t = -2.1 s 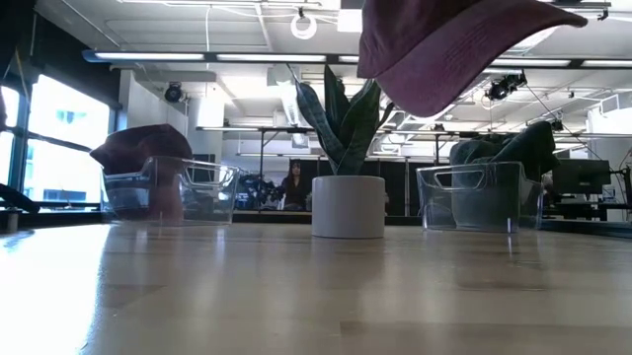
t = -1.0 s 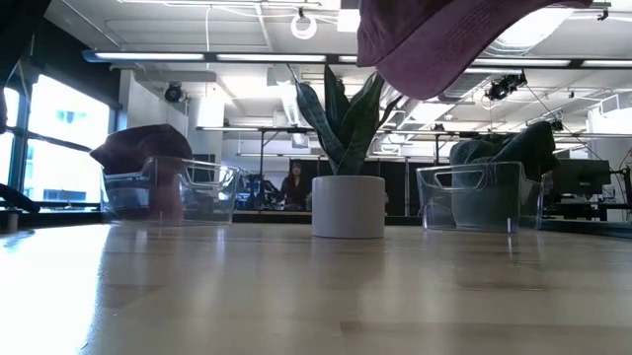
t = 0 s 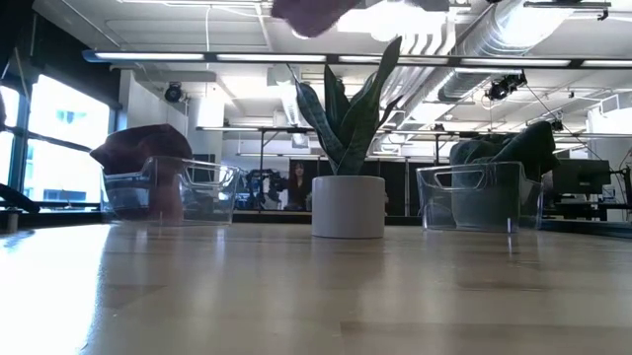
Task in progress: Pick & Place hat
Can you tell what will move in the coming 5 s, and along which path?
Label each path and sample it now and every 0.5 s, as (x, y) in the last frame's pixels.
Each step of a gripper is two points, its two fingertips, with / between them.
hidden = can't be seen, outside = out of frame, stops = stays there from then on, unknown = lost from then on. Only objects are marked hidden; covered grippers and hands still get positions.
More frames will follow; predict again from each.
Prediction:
maroon baseball cap: (312, 8) (250, 54) (189, 100) (160, 128) (153, 145) (146, 162) stops
robot's left gripper: outside outside (213, 59)/(214, 59) (191, 107)/(192, 107) (155, 114)/(155, 115) (147, 122)/(152, 130) (177, 95)/(182, 92) (145, 144)/(145, 144) (192, 80)/(192, 80) (232, 12)/(232, 12) (239, 26)/(239, 26)
robot's right gripper: outside outside outside outside outside outside outside outside outside outside (500, 31)/(499, 32)

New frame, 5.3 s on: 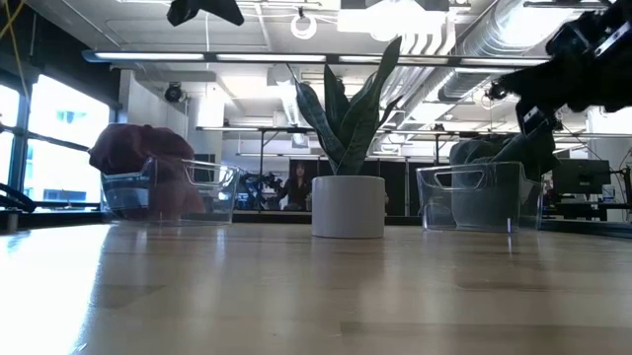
robot's left gripper: (239, 23)/(239, 23) (223, 34)/(223, 34) (181, 72)/(181, 72) (174, 100)/(174, 100) (173, 99)/(173, 99) (174, 111)/(174, 111) (160, 89)/(160, 89) (155, 86)/(155, 86) (151, 81)/(151, 81) stops
robot's right gripper: (501, 73)/(501, 73) (497, 89)/(496, 90) stops

